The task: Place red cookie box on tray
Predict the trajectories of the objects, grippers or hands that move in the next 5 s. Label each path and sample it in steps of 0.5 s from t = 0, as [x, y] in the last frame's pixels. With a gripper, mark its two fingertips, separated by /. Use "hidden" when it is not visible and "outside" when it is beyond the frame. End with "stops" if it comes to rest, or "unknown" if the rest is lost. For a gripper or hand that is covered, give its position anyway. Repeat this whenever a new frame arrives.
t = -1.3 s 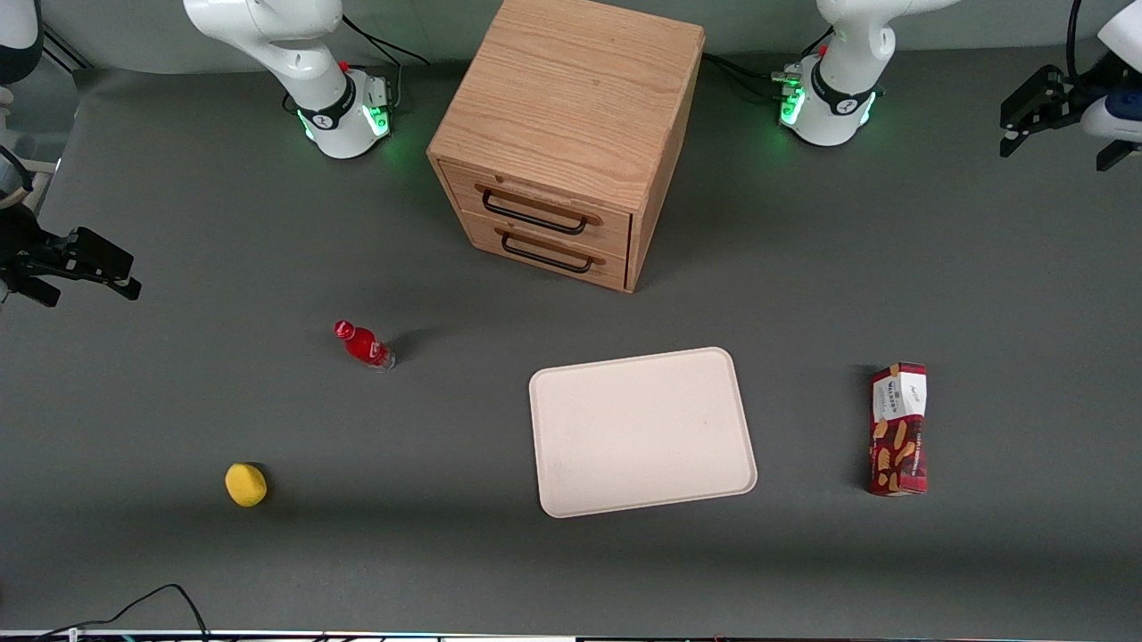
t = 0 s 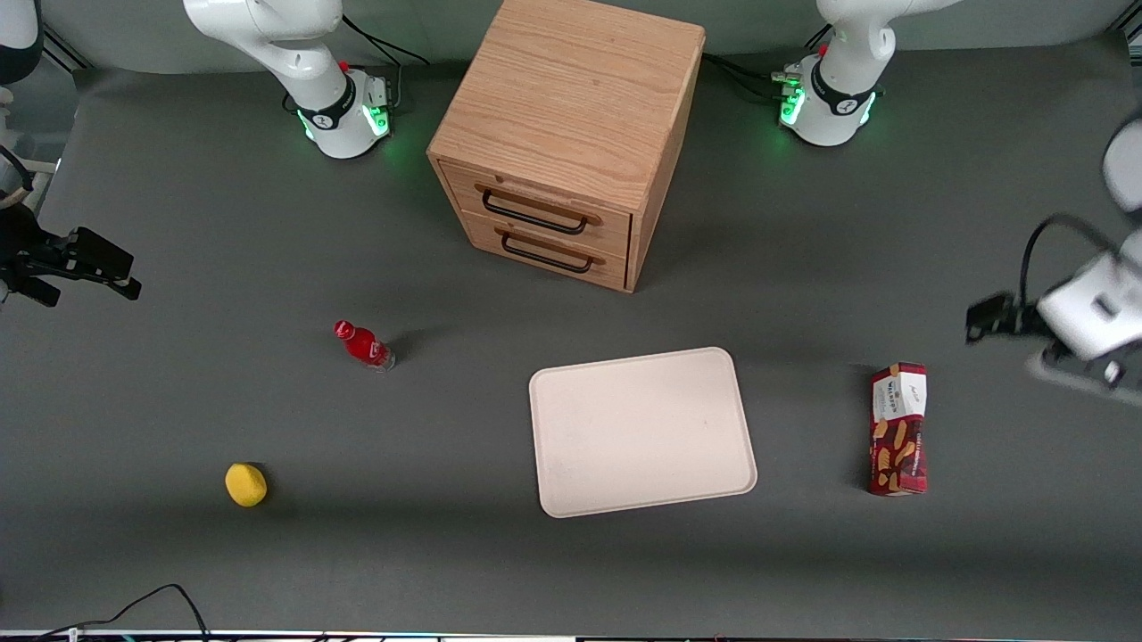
red cookie box: [899, 430] [902, 431] [905, 432] [908, 433] [940, 419] [857, 379] [750, 374] [717, 385] [709, 394] stops
right gripper: [969, 314]/[969, 341] [942, 354]/[945, 378] [915, 394]/[920, 416] [889, 433]/[896, 453] [922, 419]/[935, 437] [840, 383]/[862, 396] [734, 396]/[761, 395] [699, 411]/[727, 405] [688, 416]/[718, 410] [741, 379]/[766, 380] [848, 305]/[863, 321]

